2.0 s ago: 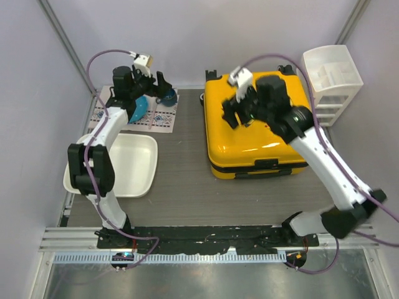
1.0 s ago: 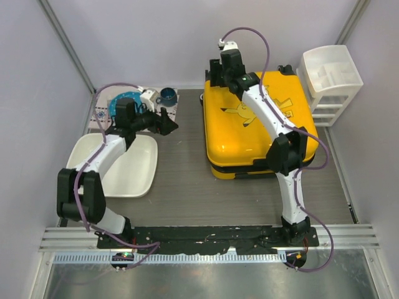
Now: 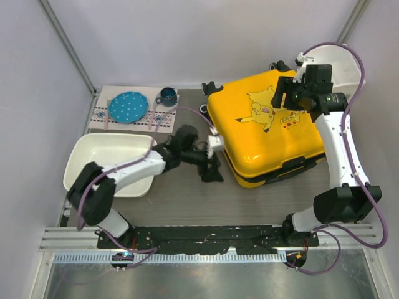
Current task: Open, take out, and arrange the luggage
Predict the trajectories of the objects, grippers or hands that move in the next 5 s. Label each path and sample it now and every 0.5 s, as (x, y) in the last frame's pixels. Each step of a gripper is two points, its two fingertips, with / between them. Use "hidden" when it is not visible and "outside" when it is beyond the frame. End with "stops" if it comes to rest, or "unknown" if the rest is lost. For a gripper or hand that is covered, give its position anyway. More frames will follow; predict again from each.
yellow Pikachu suitcase: (266, 126) (266, 126) (266, 126) (266, 126) (260, 128) (250, 137) (249, 139) (243, 139) (237, 135) (244, 130) (253, 127)
robot's left gripper: (220, 165)/(223, 179) (187, 74)/(203, 71) (200, 89)/(214, 79) (213, 91)/(225, 81) (206, 96)/(211, 89) (179, 131)/(187, 123) (160, 99)/(176, 106) (184, 131)/(185, 132) (179, 155)/(182, 157) (190, 153)/(195, 155) (211, 148)/(216, 148)
robot's right gripper: (270, 103)/(288, 103) (280, 120)/(300, 120) (288, 127)/(309, 127) (289, 128)/(310, 128) (291, 129)/(314, 129) (329, 138)/(353, 145) (320, 160)/(334, 167) (305, 160)/(311, 162) (283, 110)/(294, 111) (279, 119)/(296, 111) (270, 162)/(273, 157)

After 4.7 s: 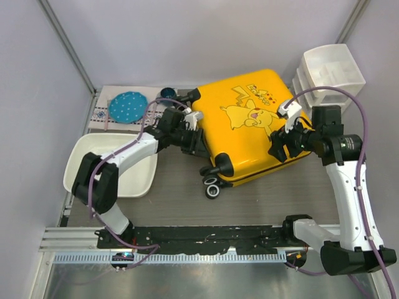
yellow Pikachu suitcase: (251, 128) (256, 125) (254, 120) stops
robot's left gripper: (206, 156)/(210, 156) (196, 145)/(204, 147) (175, 154)/(188, 167) (175, 168)/(187, 180) (173, 167)/(186, 177) (182, 166)/(192, 181) (201, 169)/(206, 182) (219, 177)/(221, 181) (220, 170)/(224, 175) (219, 166)/(225, 173) (221, 165)/(227, 172)
robot's right gripper: (268, 151)/(280, 141) (266, 166)/(270, 162) (258, 159)/(264, 142) (218, 174)/(213, 151) (215, 175)/(207, 157) (214, 169)/(209, 157) (215, 165)/(212, 153) stops

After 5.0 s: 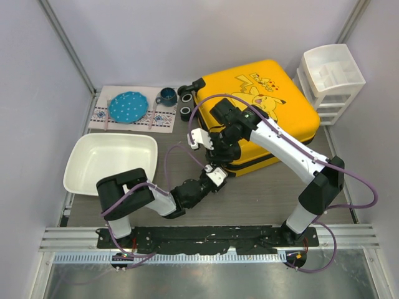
yellow Pikachu suitcase: (254, 119) (254, 119) (256, 119) (256, 120) (260, 124) (262, 125) (265, 125) (267, 125) (267, 125) (267, 125) (260, 125)
robot's left gripper: (220, 164)/(227, 172) (221, 167)/(221, 167) (217, 163)/(217, 163) (208, 147)/(208, 147) (193, 125)/(193, 125) (189, 120)/(189, 120) (192, 116)/(192, 116) (170, 110)/(183, 124) (182, 89)/(191, 104) (191, 117)/(199, 129) (195, 121)/(199, 125)
robot's right gripper: (217, 164)/(214, 151) (217, 164)/(215, 152) (220, 165)/(217, 152) (223, 168)/(221, 155) (235, 178)/(232, 164) (243, 184)/(240, 169) (246, 185)/(244, 170) (251, 190)/(252, 170) (272, 157)/(291, 146) (313, 161)/(336, 163) (314, 172)/(329, 173)

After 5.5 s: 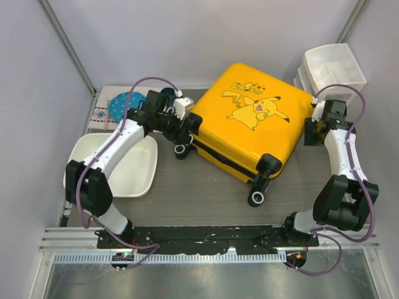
yellow Pikachu suitcase: (249, 124) (244, 122) stops
robot's left gripper: (184, 138)/(191, 144) (193, 161)/(202, 167) (184, 162)/(196, 175) (159, 156)/(176, 161) (163, 162)/(178, 168) (183, 160)/(190, 171) (192, 162)/(197, 169) (193, 159)/(193, 159) (187, 157)/(188, 159) (189, 157)/(197, 163) (193, 159)/(193, 159)
robot's right gripper: (304, 144)/(313, 144) (288, 108)/(305, 105) (287, 131)/(308, 125) (276, 172)/(295, 165) (289, 159)/(301, 156) (291, 159)/(303, 156) (288, 167)/(299, 164) stops

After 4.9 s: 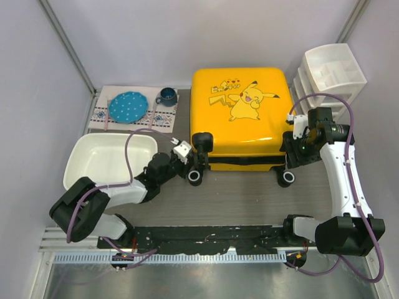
yellow Pikachu suitcase: (241, 120) (241, 120) (242, 120) (242, 120) (240, 121) (242, 121) (245, 121) (249, 121) (245, 119) (235, 115) (235, 115)
robot's left gripper: (194, 159)/(195, 160) (186, 156)/(186, 156) (186, 144)/(186, 144) (190, 127)/(191, 127) (170, 127)/(184, 135) (174, 158)/(190, 168) (163, 117)/(179, 117) (190, 99)/(204, 102) (165, 95)/(181, 97) (155, 116)/(171, 120) (156, 75)/(173, 78)
robot's right gripper: (289, 167)/(300, 164) (289, 168)/(301, 164) (290, 169)/(301, 165) (290, 169)/(302, 165) (283, 174)/(295, 170) (288, 139)/(304, 132) (312, 144)/(317, 144) (302, 165)/(304, 164) (278, 170)/(280, 167) (247, 171)/(250, 162) (299, 121)/(303, 120)

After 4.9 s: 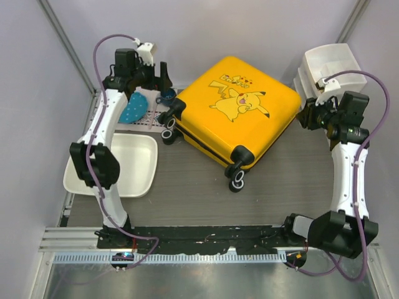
yellow Pikachu suitcase: (235, 115) (236, 115) (253, 126) (248, 123) (244, 120) (244, 120) (246, 118) (248, 113) (249, 110) (245, 110) (239, 110)
robot's left gripper: (155, 81)/(172, 85) (186, 89)/(198, 94) (204, 96)/(211, 106) (174, 95)/(188, 97) (160, 94)/(177, 93) (142, 105)/(156, 102) (176, 125)/(187, 124) (180, 104)/(193, 107) (179, 103)/(193, 106) (172, 122)/(185, 127) (166, 129)/(179, 134)
robot's right gripper: (297, 116)/(302, 115) (296, 151)/(299, 150) (286, 176)/(288, 173) (266, 180)/(267, 175) (250, 172)/(253, 163) (270, 160)/(277, 154) (319, 125)/(332, 126) (311, 122)/(322, 125) (308, 122)/(319, 125) (303, 119)/(311, 119) (287, 135)/(293, 134)

